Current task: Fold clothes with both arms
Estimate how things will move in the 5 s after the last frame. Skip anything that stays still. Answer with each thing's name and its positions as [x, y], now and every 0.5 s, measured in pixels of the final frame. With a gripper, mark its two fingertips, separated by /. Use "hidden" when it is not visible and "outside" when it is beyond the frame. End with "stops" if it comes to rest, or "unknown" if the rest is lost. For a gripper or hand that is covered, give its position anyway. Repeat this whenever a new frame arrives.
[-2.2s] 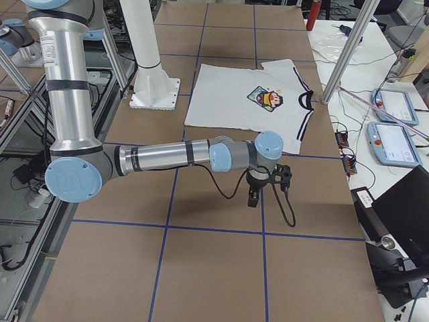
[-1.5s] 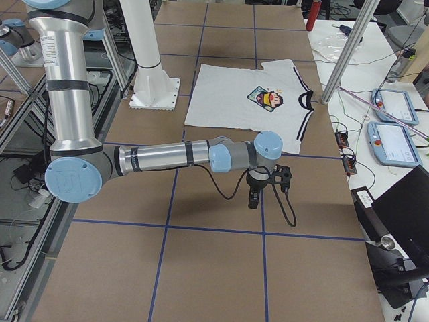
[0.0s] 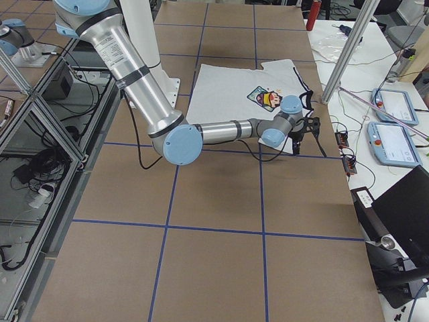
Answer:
robot's left gripper: outside/[252, 1] outside/[253, 1] outside/[253, 1] outside/[253, 1] outside/[252, 1] outside/[252, 1] outside/[253, 1] outside/[253, 1] [262, 2]/[257, 7] [267, 22]/[265, 26] [277, 40]/[278, 44]
robot's right gripper: [298, 138]/[298, 153] [302, 139]/[301, 154] [301, 144]/[299, 157] [299, 147]/[298, 159] [299, 152]/[298, 155] [301, 142]/[301, 142] [296, 117]/[296, 117] [300, 110]/[300, 110] [297, 103]/[296, 108] [294, 96]/[292, 110] [289, 104]/[287, 118]

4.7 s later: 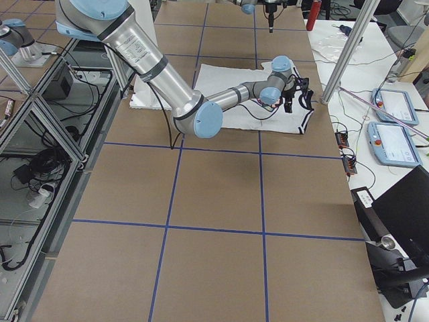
robot's left gripper: [271, 29]/[271, 33] [280, 45]/[282, 49] [285, 54]/[286, 58] [286, 59]/[287, 62] [287, 61]/[287, 61] [289, 65]/[289, 65] [291, 71]/[291, 71] [295, 73]/[295, 73] [284, 68]/[285, 70] [264, 58]/[265, 60] [256, 55]/[256, 56]
robot's right gripper: [292, 99]/[290, 113] [287, 108]/[285, 122] [285, 117]/[283, 132] [284, 121]/[282, 136] [284, 122]/[282, 137] [285, 123]/[283, 138] [285, 126]/[283, 140] [285, 124]/[282, 139] [268, 109]/[264, 123] [222, 106]/[216, 119] [198, 110]/[190, 121]

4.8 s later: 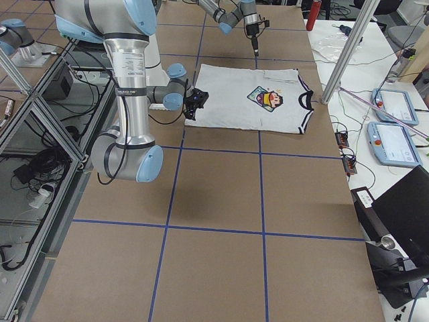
robot's left gripper: [257, 56]/[257, 57] [254, 54]/[255, 55] [254, 54]/[254, 55] [254, 54]/[254, 55] [253, 54]/[254, 55] [242, 55]/[245, 56] [215, 62]/[218, 64] [198, 65]/[201, 69] [195, 66]/[198, 69] stops
robot's right gripper: [203, 108]/[195, 120] [195, 113]/[187, 123] [194, 115]/[186, 125] [191, 118]/[186, 124] [187, 123]/[187, 123] [184, 120]/[184, 120] stops

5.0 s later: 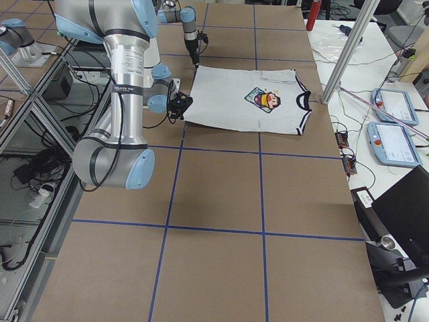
white printed t-shirt: [247, 100] [247, 100] [247, 100] [247, 100] [245, 99] [244, 98] [246, 98] [253, 99] [260, 100] [267, 100] [268, 100]
robot's left gripper: [195, 65]/[197, 68] [196, 65]/[198, 68] [198, 65]/[199, 68] [199, 66]/[199, 66] [199, 63]/[199, 63] [191, 55]/[191, 55] [198, 50]/[198, 50] [234, 54]/[234, 54] [261, 55]/[261, 55] [277, 60]/[277, 60] [282, 63]/[282, 63]
robot's right gripper: [183, 119]/[182, 119] [183, 119]/[183, 120] [183, 119]/[183, 120] [183, 119]/[183, 119] [183, 118]/[183, 118] [181, 115]/[181, 115] [193, 109]/[193, 109] [232, 108]/[232, 108] [264, 114]/[264, 114] [282, 120]/[282, 120] [290, 123]/[290, 123]

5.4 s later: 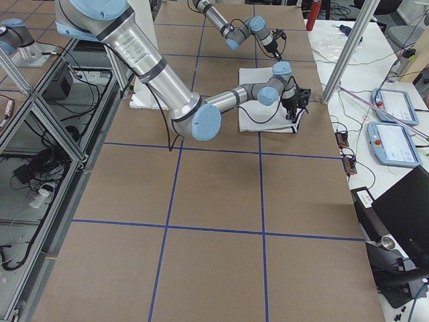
white printed t-shirt: [269, 100] [270, 100] [271, 100] [271, 100] [271, 101] [271, 101] [271, 101] [269, 101] [258, 104] [246, 107] [234, 109]
robot's left gripper: [282, 63]/[282, 64] [283, 63]/[283, 63] [283, 58]/[285, 61] [281, 58]/[283, 61] [279, 60]/[280, 63] [278, 59]/[280, 63] [278, 59]/[279, 63] [277, 59]/[279, 62] [275, 55]/[277, 59] [265, 53]/[267, 55] [250, 52]/[253, 51]
robot's right gripper: [295, 123]/[295, 123] [297, 123]/[297, 124] [297, 116]/[295, 122] [275, 114]/[271, 123] [255, 118]/[249, 127] [247, 122]/[241, 131] [244, 125]/[239, 132] [242, 128]/[242, 129] [238, 122]/[237, 122] [210, 113]/[210, 113] [183, 107]/[183, 107]

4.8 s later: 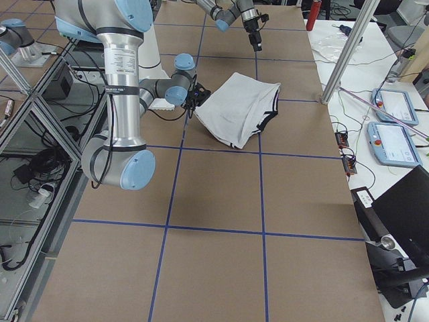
white printed t-shirt: [239, 109] [225, 111] [211, 113] [208, 113] [208, 113] [208, 113] [210, 112] [219, 107] [228, 101] [236, 99] [244, 97]
robot's left gripper: [256, 52]/[260, 51] [239, 53]/[243, 52] [224, 58]/[229, 58] [215, 67]/[220, 71] [216, 73]/[221, 78] [216, 76]/[219, 79] [217, 76]/[220, 79] [224, 76]/[224, 76] [250, 67]/[250, 67] [283, 67]/[283, 67] [291, 65]/[293, 65]
robot's right gripper: [193, 109]/[192, 109] [167, 103]/[166, 103] [162, 101]/[159, 104] [197, 94]/[185, 104] [218, 94]/[206, 106] [219, 94]/[207, 106] [219, 95]/[207, 106] [220, 94]/[208, 106] [220, 95]/[208, 106] [221, 97]/[209, 108] [222, 92]/[211, 103]

